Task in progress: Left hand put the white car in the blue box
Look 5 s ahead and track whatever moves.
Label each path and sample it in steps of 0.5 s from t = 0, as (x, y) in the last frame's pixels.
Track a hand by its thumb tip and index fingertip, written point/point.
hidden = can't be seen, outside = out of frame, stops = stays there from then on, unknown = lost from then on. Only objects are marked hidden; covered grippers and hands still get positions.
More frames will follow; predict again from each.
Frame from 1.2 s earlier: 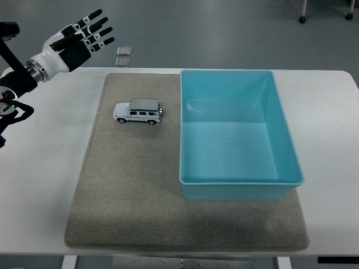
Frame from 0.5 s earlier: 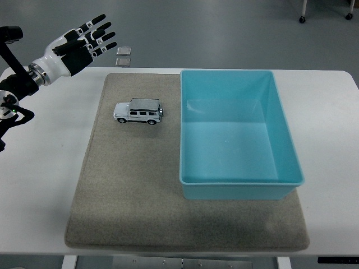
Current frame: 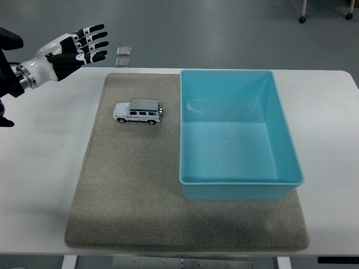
white toy car: (139, 112) (139, 112) (139, 112) (139, 112) (139, 112) (139, 112) (139, 112) (139, 112) (137, 111) (117, 86) (121, 50)
left robot hand: (105, 57)/(104, 26) (108, 92)/(116, 53) (112, 106)/(126, 65) (111, 113)/(129, 72) (120, 116)/(140, 77) (134, 120)/(156, 82) (142, 122)/(162, 86) (143, 122)/(159, 93) (141, 121)/(153, 100) (121, 97)/(131, 75) (126, 63)/(139, 37)

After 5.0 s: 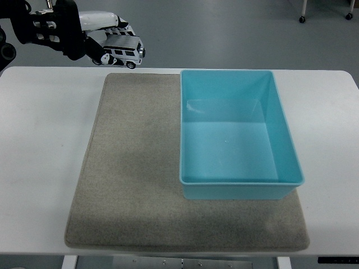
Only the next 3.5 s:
white toy car: (118, 50) (183, 76) (219, 106) (232, 123) (235, 125) stops
left robot hand: (123, 63)/(136, 38) (184, 88)/(202, 63) (218, 118)/(238, 95) (220, 128)/(254, 89) (194, 73)/(206, 44) (160, 22)/(148, 6) (126, 35)/(117, 18) (118, 35)/(111, 24)

